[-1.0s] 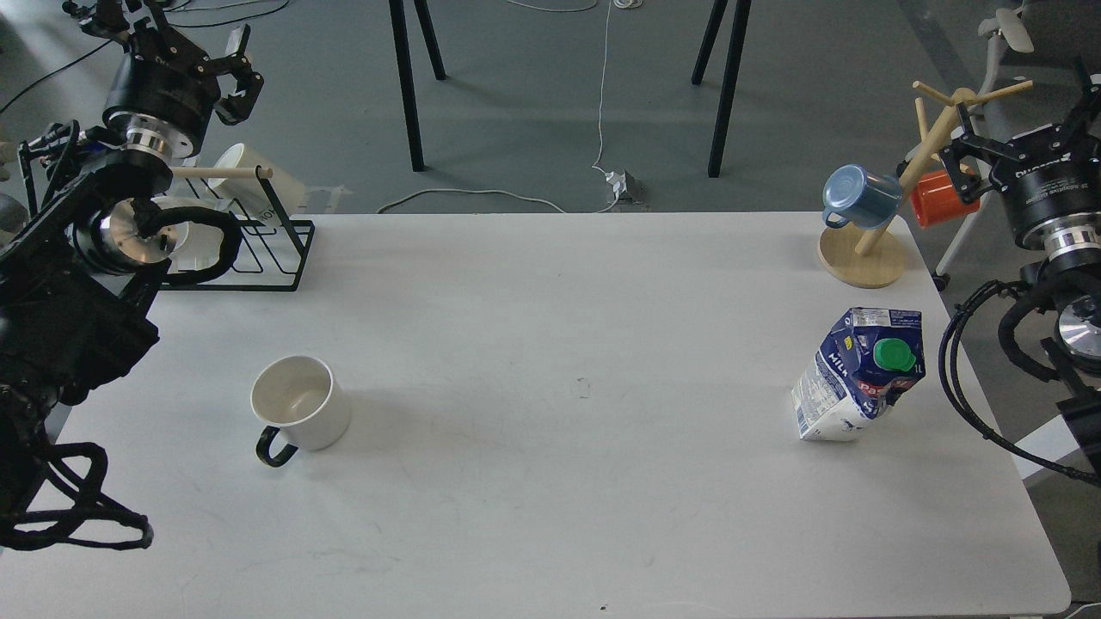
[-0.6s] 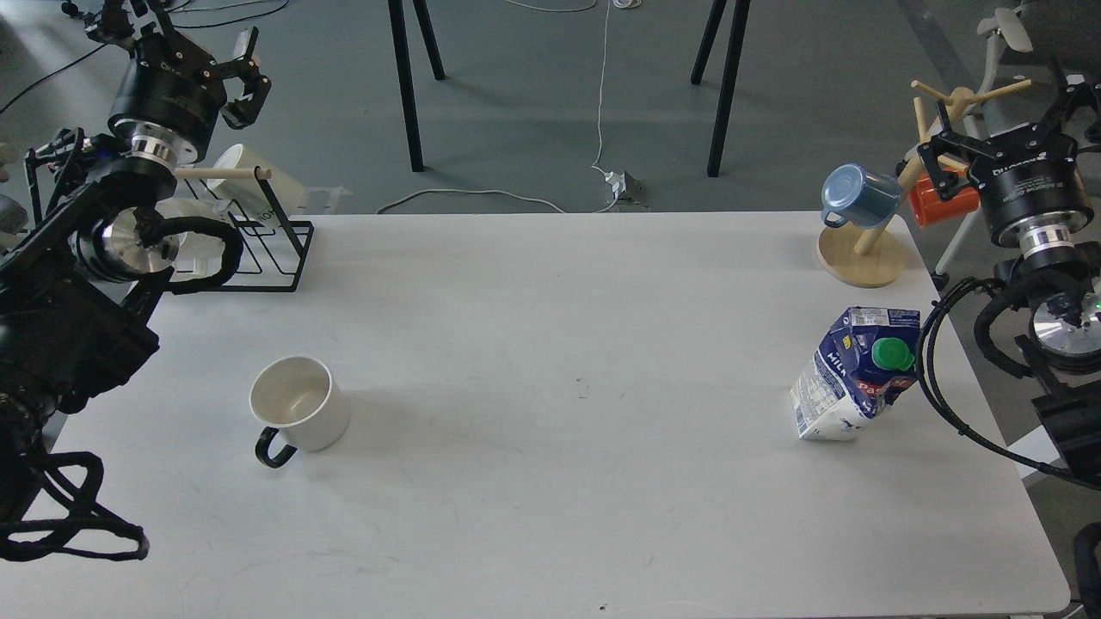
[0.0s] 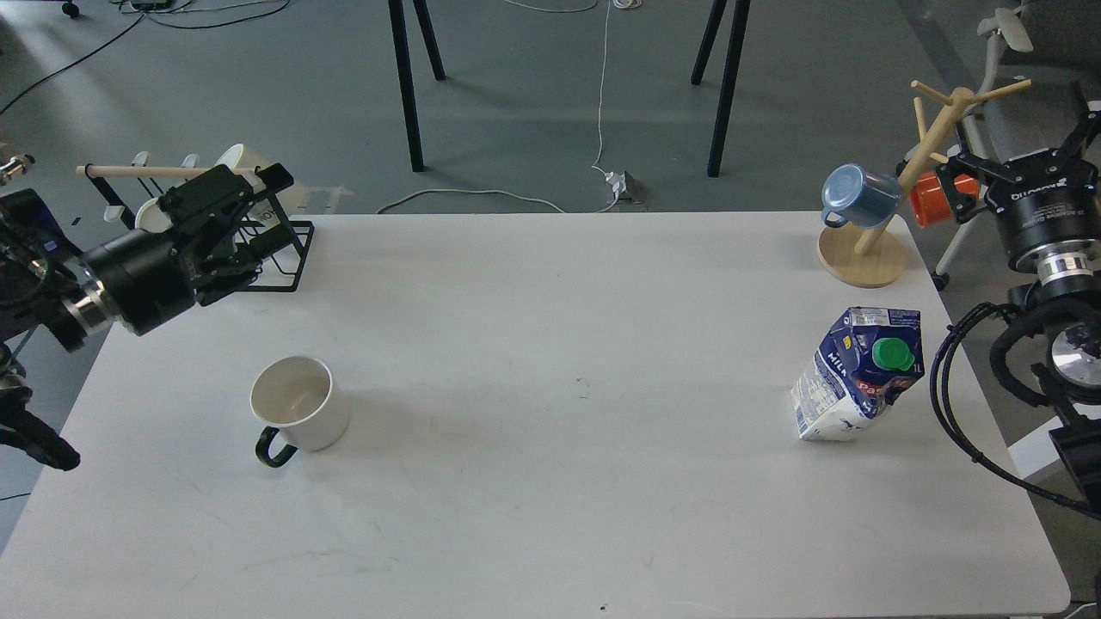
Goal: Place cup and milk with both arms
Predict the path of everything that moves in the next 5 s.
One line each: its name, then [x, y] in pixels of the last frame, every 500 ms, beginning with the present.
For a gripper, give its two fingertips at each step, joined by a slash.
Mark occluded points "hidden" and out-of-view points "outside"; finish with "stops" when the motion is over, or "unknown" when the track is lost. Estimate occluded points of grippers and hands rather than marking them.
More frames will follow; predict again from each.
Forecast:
white mug with black handle: [299, 406] [299, 406] [299, 406] [333, 370] [413, 336] [571, 379] [566, 399] stops
robot's left gripper: [286, 190]/[288, 242] [261, 339]/[222, 329] [268, 387]/[246, 378] [252, 389]/[250, 388] [383, 308]/[380, 306] [566, 354]/[563, 350] [550, 375]/[540, 366] [566, 330]/[533, 308] [384, 25]/[411, 104] [152, 53]/[233, 112] [121, 103]/[206, 149]
robot's right gripper: [1058, 96]/[955, 129] [1087, 106]/[980, 138] [1091, 108]/[984, 141] outside/[994, 138] outside/[1024, 130] outside/[1059, 138] outside/[1058, 137] outside/[1057, 146] outside/[1025, 309] [1011, 443]/[920, 455] [949, 419]/[863, 432]

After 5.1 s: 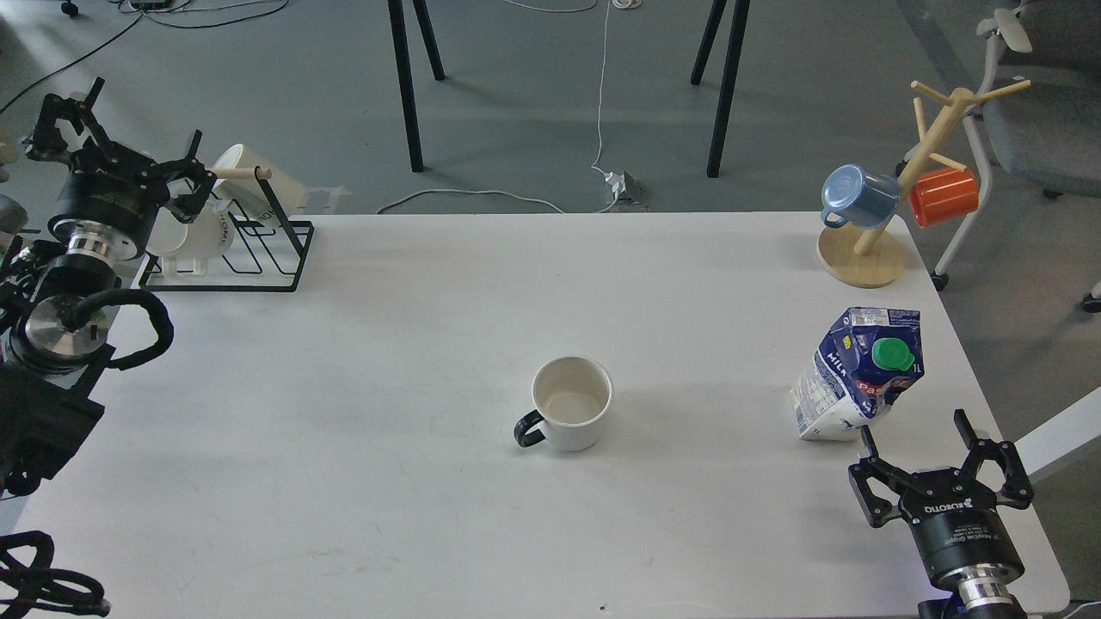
blue and white milk carton: [857, 373] [857, 373] [857, 373] [852, 371] [816, 365] [699, 373] [651, 380] stops
robot's left gripper: [121, 102]/[207, 148] [120, 103]/[205, 150] [116, 101]/[201, 149] [115, 110]/[200, 157] [107, 113]/[191, 160] [110, 120]/[192, 168] [112, 118]/[194, 167] [112, 118]/[194, 167] [107, 114]/[189, 164] [89, 61]/[178, 114] [122, 31]/[209, 88]
robot's right gripper: [948, 418]/[862, 431] [902, 408]/[822, 420] [904, 399]/[826, 407] [868, 371]/[824, 376] [824, 367]/[804, 371] [697, 375]/[678, 381] [666, 383]/[633, 396] [697, 390]/[629, 417] [751, 439]/[680, 474] [955, 310]/[868, 354] outside/[976, 54]

